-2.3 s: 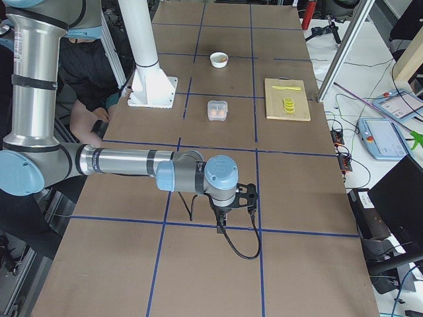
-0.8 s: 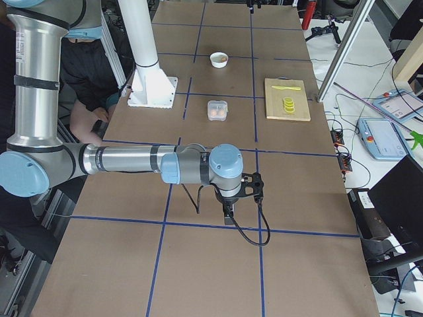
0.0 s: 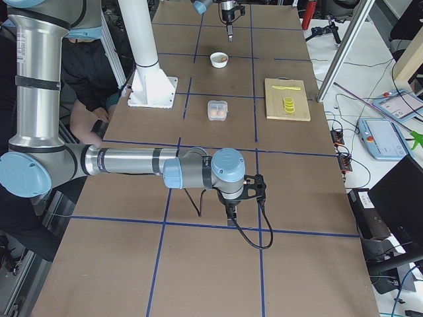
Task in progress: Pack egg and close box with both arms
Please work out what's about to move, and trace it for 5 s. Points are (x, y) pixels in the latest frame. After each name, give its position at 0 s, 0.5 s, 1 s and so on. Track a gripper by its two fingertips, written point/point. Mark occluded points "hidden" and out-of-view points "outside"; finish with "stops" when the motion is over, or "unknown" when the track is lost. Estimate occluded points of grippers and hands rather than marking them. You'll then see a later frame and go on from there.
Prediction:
brown egg: (223, 59) (223, 59) (223, 59) (223, 59) (223, 59) (223, 59) (223, 59) (224, 59) (224, 61) (224, 64) (223, 68)
robot's left gripper: (231, 39)/(231, 43) (222, 51)/(224, 56) (222, 53)/(223, 59) (221, 56)/(223, 62) (222, 58)/(223, 64) (222, 59)/(223, 65) (222, 60)/(223, 66) (223, 60)/(224, 65) (222, 57)/(223, 62) (218, 51)/(219, 54) (222, 66)/(223, 69)

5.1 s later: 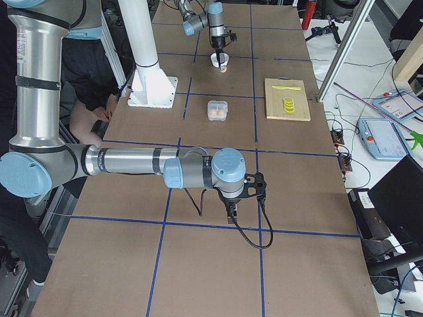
brown egg: (223, 69) (220, 80) (217, 92) (214, 104) (214, 106) hidden hidden hidden hidden hidden (214, 106)
robot's left gripper: (221, 70)/(222, 72) (214, 89)/(216, 89) (215, 102)/(217, 102) (213, 103)/(215, 102) (214, 98)/(216, 96) (225, 77)/(226, 78) (239, 50)/(238, 54) (248, 24)/(245, 30) (257, 9)/(252, 17) (259, 6)/(254, 14) (259, 6)/(253, 14)
robot's right gripper: (231, 193)/(232, 217) (230, 193)/(232, 217) (230, 192)/(232, 216) (230, 191)/(232, 215) (230, 190)/(232, 214) (232, 169)/(233, 192) (233, 140)/(231, 159) (223, 122)/(220, 137) (213, 117)/(212, 120) (214, 102)/(214, 102) (219, 84)/(218, 86)

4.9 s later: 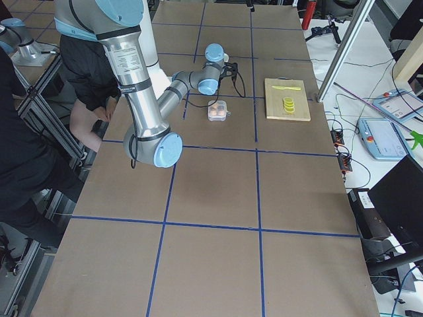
robot's left gripper: (259, 6)/(254, 14) (257, 0)/(251, 9) outside outside outside outside outside outside outside outside outside/(242, 2)
robot's right gripper: (218, 86)/(218, 86) (233, 80)/(232, 91) (247, 99)/(252, 113) (243, 144)/(251, 162) (227, 188)/(232, 209) (222, 196)/(224, 219) (223, 202)/(223, 227) (223, 205)/(223, 229) stops

